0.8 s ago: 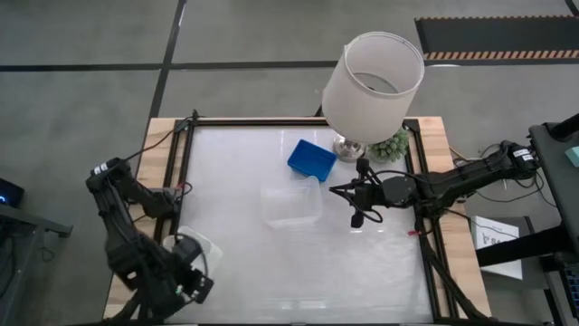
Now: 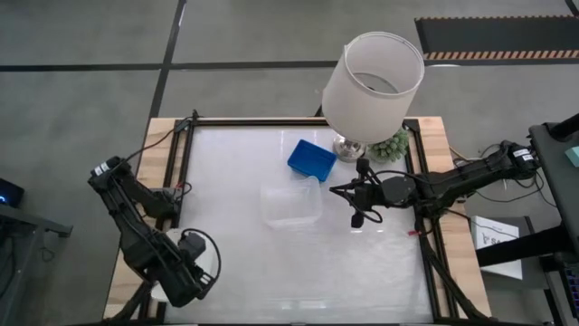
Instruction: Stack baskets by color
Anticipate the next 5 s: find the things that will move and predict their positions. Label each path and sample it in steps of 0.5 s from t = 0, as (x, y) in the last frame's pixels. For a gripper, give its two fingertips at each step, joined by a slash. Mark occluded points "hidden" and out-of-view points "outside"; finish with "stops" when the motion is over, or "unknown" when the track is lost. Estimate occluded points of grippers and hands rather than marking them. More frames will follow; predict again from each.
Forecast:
white plastic basket: (181, 265) (180, 266) (180, 266) (179, 266) (179, 266) (180, 266) (181, 263) (182, 262) (185, 262) (219, 246) (215, 244)
robot's left gripper: (189, 274)/(195, 279) (188, 271)/(194, 276) (178, 268)/(185, 272) (185, 267)/(191, 271) (180, 263)/(192, 271) (186, 268)/(188, 270) (184, 272)/(184, 272) (186, 265)/(186, 265) (187, 267)/(187, 267) (208, 264)/(212, 267) (220, 247)/(227, 256)

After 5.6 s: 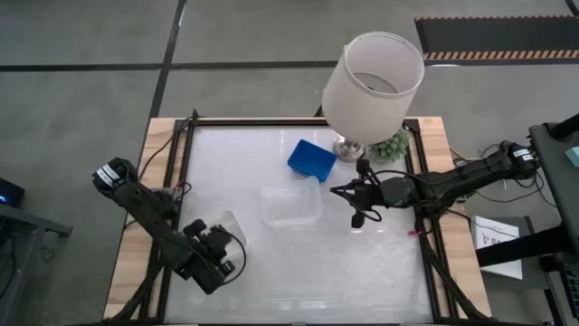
robot's left gripper: (222, 245)/(224, 247) (247, 231)/(247, 234) (248, 216)/(248, 216) (234, 199)/(234, 199) (228, 205)/(228, 205) (231, 205)/(231, 205) stops
robot's right gripper: (330, 189)/(330, 189) (329, 198)/(329, 198) (340, 184)/(340, 184) (359, 179)/(359, 179) (368, 176)/(368, 176) stops

